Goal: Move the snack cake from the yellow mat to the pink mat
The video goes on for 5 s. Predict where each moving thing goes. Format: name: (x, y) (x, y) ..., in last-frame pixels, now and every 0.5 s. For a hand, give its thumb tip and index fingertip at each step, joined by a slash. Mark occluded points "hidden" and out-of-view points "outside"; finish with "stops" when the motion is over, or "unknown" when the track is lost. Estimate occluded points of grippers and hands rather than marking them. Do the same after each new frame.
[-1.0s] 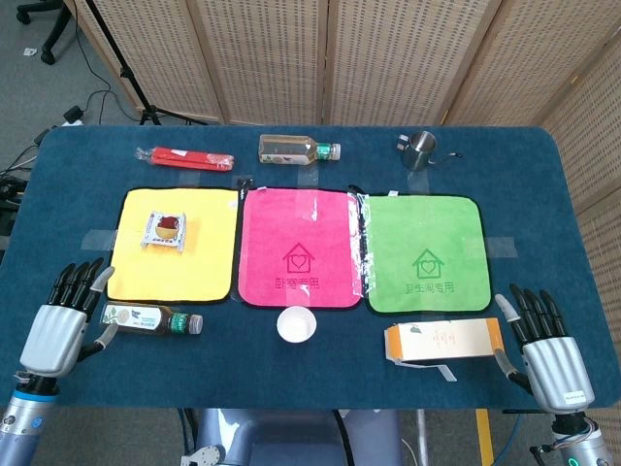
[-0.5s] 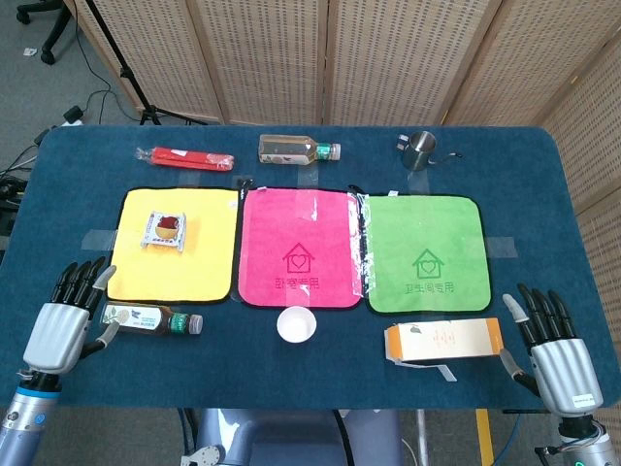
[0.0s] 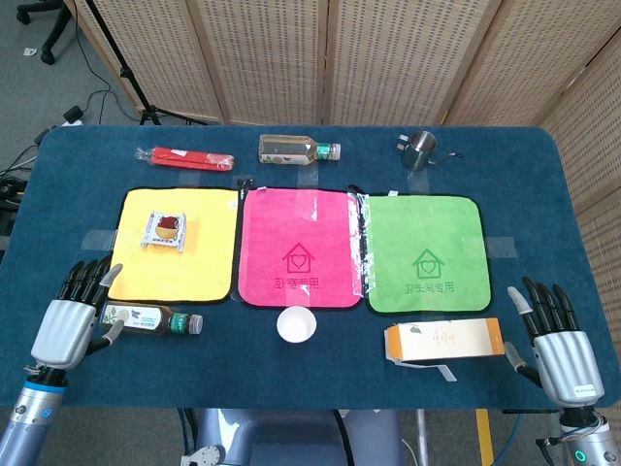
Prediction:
wrapped snack cake: (164, 231) (164, 231) (164, 231) (164, 231) (164, 231) (164, 231) (164, 231) (164, 231) (168, 231) (180, 232) (200, 234)
left robot hand: (122, 319)/(121, 265) (122, 317)/(120, 262) (128, 308)/(122, 250) (151, 281)/(139, 225) (166, 250)/(150, 206) (155, 241)/(138, 199) (147, 242)/(129, 203) (157, 246)/(141, 208) (172, 251)/(158, 213) (185, 253)/(173, 213) (203, 258)/(193, 215)
right robot hand: (506, 343)/(509, 287) (508, 337)/(513, 281) (509, 334)/(514, 279) (512, 332)/(517, 276) (513, 328)/(519, 274) (512, 327)/(517, 272) (511, 327)/(517, 273) (509, 328)/(514, 274) (506, 330)/(509, 276) stops

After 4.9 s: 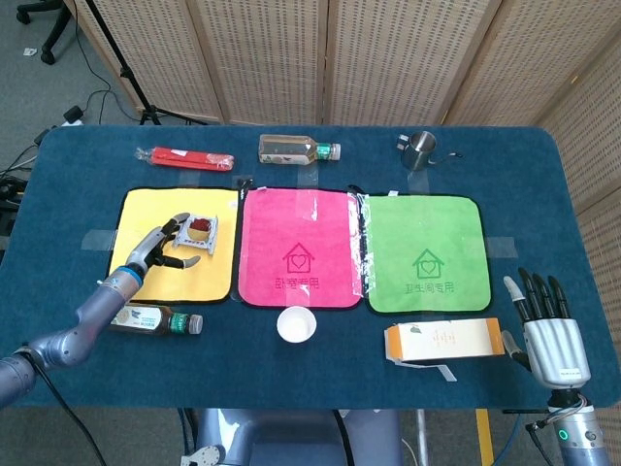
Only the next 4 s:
wrapped snack cake: (196, 233) (214, 236) (241, 241) (261, 246) (283, 253) (294, 256) stops
left robot hand: (200, 257)/(189, 215) (217, 262)/(210, 217) (241, 270)/(236, 223) (260, 277)/(257, 230) (279, 283)/(278, 236) (286, 283)/(286, 234) (233, 241)/(230, 181) (148, 296)/(150, 238) (121, 327)/(124, 270)

